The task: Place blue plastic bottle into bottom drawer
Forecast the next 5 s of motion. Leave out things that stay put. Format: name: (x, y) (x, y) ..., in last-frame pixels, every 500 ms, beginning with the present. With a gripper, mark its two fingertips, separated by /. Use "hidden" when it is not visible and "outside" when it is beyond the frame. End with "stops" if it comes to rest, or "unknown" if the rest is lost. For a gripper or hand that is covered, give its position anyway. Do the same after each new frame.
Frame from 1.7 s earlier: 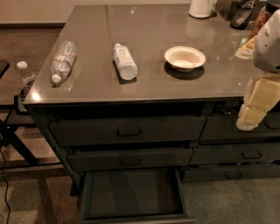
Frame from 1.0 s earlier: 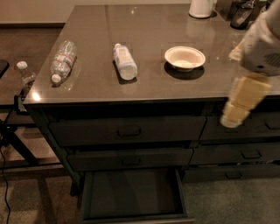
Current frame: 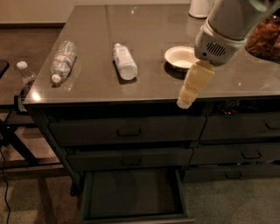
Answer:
robot gripper: (182, 105)/(197, 53) (162, 88)/(189, 50) (152, 79)/(183, 49) (143, 74)/(176, 50) (129, 72)/(167, 50) (119, 66)/(159, 48) (108, 60)/(150, 45) (109, 59)/(151, 46) (115, 53)/(157, 46) (111, 55)/(152, 48) (107, 58)/(148, 50)

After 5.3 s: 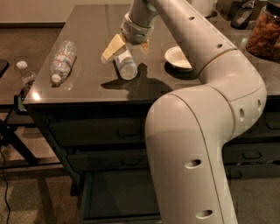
blue-labelled plastic bottle: (125, 62) (125, 62) (125, 62) (122, 63) (119, 62) (119, 61) (118, 60) (125, 67) (129, 72) (135, 80) (138, 89)
robot gripper: (104, 60)/(145, 53) (102, 64)/(142, 55) (104, 66)/(139, 57) (111, 67)/(133, 59) (114, 68)/(130, 60) (113, 67)/(130, 60) (112, 67)/(129, 59) (120, 74)/(137, 65) (123, 79)/(142, 70) (128, 87)/(148, 78) (130, 96)/(152, 87)

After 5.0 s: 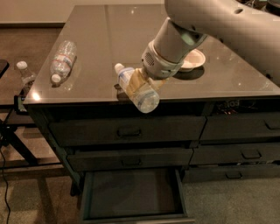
blue-labelled plastic bottle: (138, 89) (140, 98) (145, 120) (149, 128) (154, 149) (158, 170) (156, 179) (156, 194) (155, 200) (152, 205) (150, 208)
robot gripper: (130, 96)/(152, 87) (131, 106)/(154, 96) (135, 130)/(160, 121) (138, 138)/(164, 131) (143, 159)/(169, 152) (147, 179)/(171, 173) (145, 187)/(169, 182) (146, 202)/(168, 200) (145, 207)/(167, 207) (143, 211)/(164, 213) (141, 212)/(161, 216)

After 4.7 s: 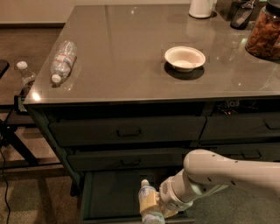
blue-labelled plastic bottle: (151, 207) (150, 208) (148, 209) (147, 207) (147, 207) (146, 201) (146, 200) (146, 199) (147, 199) (146, 199) (143, 197)
robot gripper: (142, 212)/(162, 215) (141, 212)/(161, 217) (140, 213)/(160, 218) (139, 210)/(158, 215) (139, 208)/(157, 214) (138, 201)/(157, 208) (139, 199)/(157, 206) (140, 198)/(157, 206) (142, 197)/(157, 206) (142, 197)/(156, 206) (139, 195)/(153, 204)

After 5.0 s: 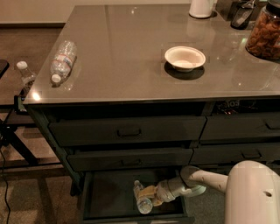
blue-labelled plastic bottle: (143, 197) (140, 195) (139, 194) (138, 193) (137, 192) (136, 191) (135, 192) (133, 193) stops
robot gripper: (139, 195)/(153, 204) (137, 192)/(150, 202) (136, 191)/(149, 201) (135, 191)/(148, 201) (134, 190)/(147, 200) (133, 189)/(146, 198) (132, 190)/(144, 199) (130, 191)/(143, 200) stops

